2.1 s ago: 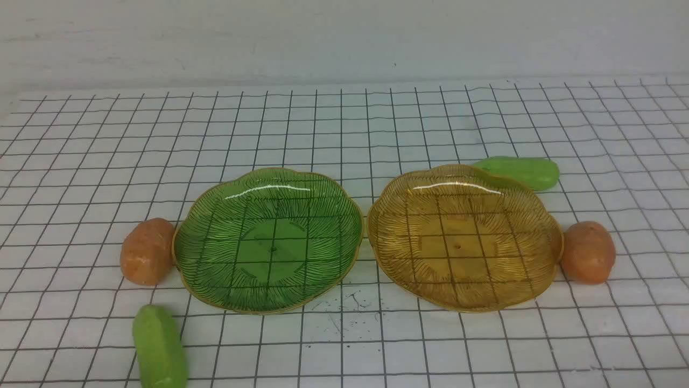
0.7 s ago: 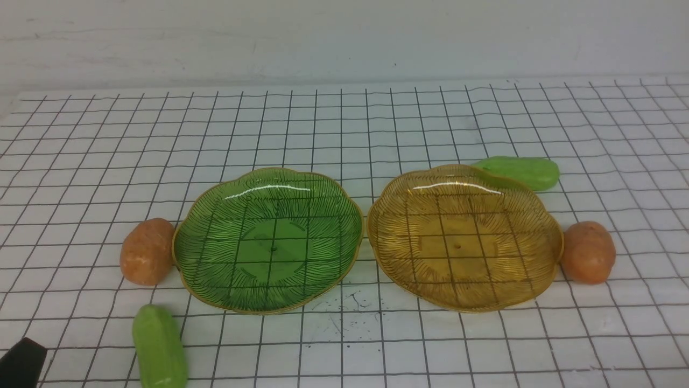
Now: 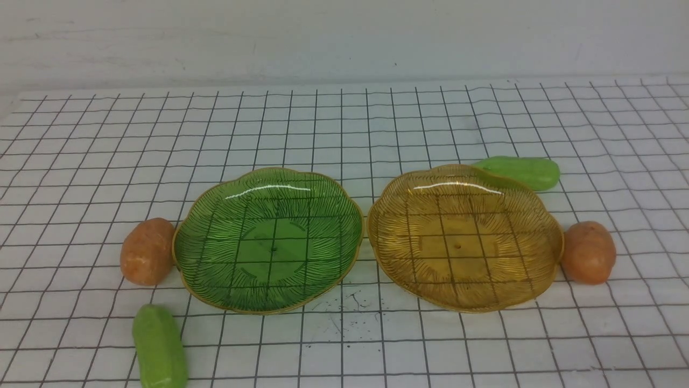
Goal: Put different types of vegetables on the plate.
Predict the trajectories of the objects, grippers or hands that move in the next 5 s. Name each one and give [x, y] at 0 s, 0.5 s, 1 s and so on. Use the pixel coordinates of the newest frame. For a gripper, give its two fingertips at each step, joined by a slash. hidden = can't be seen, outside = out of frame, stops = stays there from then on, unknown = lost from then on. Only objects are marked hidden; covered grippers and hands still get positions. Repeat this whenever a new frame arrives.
green cucumber: [159, 349] [159, 349] [159, 349] [159, 349] [164, 303] [195, 235] [265, 246] [307, 252] stops
brown potato: [148, 251] [148, 251] [148, 251] [148, 251] [148, 251] [148, 251] [148, 251] [148, 251] [148, 251] [146, 251] [139, 240]
robot's left gripper: outside outside [90, 346]/[99, 346] [110, 348]/[168, 335] [140, 352]/[175, 342] [200, 214]/[231, 215] [203, 242]/[252, 248] [134, 210]/[136, 210] [107, 215]/[120, 216] [100, 228]/[155, 233] [111, 245]/[151, 248]
robot's right gripper: outside outside outside [640, 334]/[643, 334] [639, 334]/[641, 334] [633, 298]/[635, 298] [632, 294]/[635, 293] [633, 310]/[636, 309] [634, 317]/[636, 317] stops

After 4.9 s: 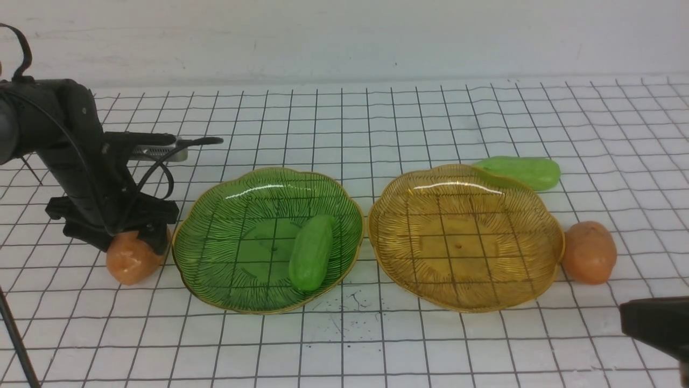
brown potato: [138, 252] [143, 191] [321, 208] [429, 218] [430, 215] [430, 211] [427, 208] [436, 219] stops
brown potato: [588, 252] [588, 252] [588, 252] [588, 252] [588, 252] [589, 252] [595, 245] [593, 214] [551, 220] [509, 225] [492, 224]
robot's left gripper: [110, 243]/[153, 247] [128, 172]/[170, 171] [380, 179]/[415, 191] [411, 196]/[445, 213] [417, 196]/[450, 211] [414, 204]/[454, 222] [422, 186]/[449, 198] [334, 134]/[334, 134] stops
robot's right gripper: [634, 318]/[636, 317] [666, 282]/[669, 281] outside [684, 235]/[687, 237] [617, 225]/[652, 239] [579, 231]/[632, 258] [586, 238]/[622, 255] [574, 174]/[612, 188] [491, 192]/[528, 201] [516, 142]/[562, 147] [556, 145]/[597, 153]

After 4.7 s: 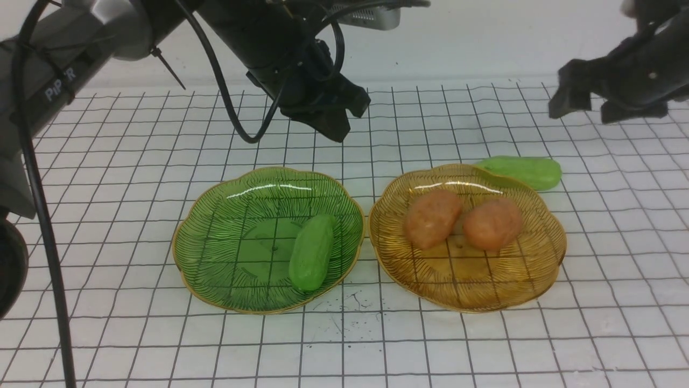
green cucumber: [517, 174] [515, 172] [514, 170] [537, 172] [558, 174] [561, 177] [561, 178] [561, 179] [561, 178] [537, 168] [445, 137]
robot's left gripper: [339, 134]/[339, 134] [339, 135]/[339, 135] [340, 135]/[340, 135] [340, 135]/[340, 135] [342, 135]/[342, 135] [343, 131]/[343, 131] [345, 131]/[345, 131] [340, 131]/[340, 131] [338, 131]/[338, 131] [338, 131]/[338, 131] [260, 60]/[260, 60]
robot's right gripper: [563, 117]/[609, 123] [532, 160]/[568, 172] [526, 164]/[561, 180] [554, 159]/[567, 166] [624, 133]/[625, 133] [633, 117]/[637, 119] [595, 149]/[629, 179] [582, 160]/[612, 199] [580, 170]/[606, 207] [590, 162]/[607, 188] [587, 18]/[611, 41]

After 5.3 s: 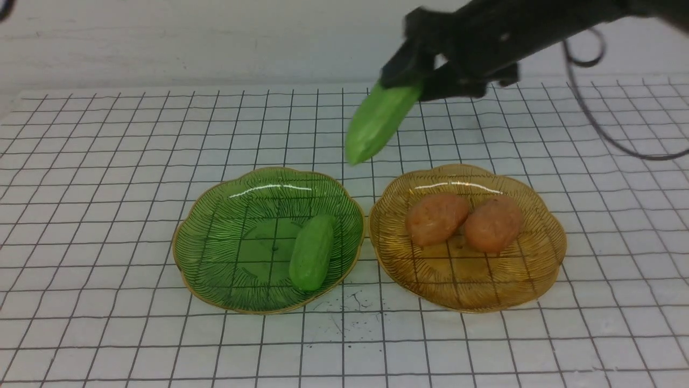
green cucumber: [383, 116] [255, 208] [258, 231] stops
robot's left gripper: outside outside [70, 16]/[70, 16] outside [28, 125]/[28, 125] outside outside outside outside outside outside
robot's right gripper: [393, 81]/[422, 92] [254, 164]/[287, 167] [287, 144]/[325, 143] outside outside outside outside stops

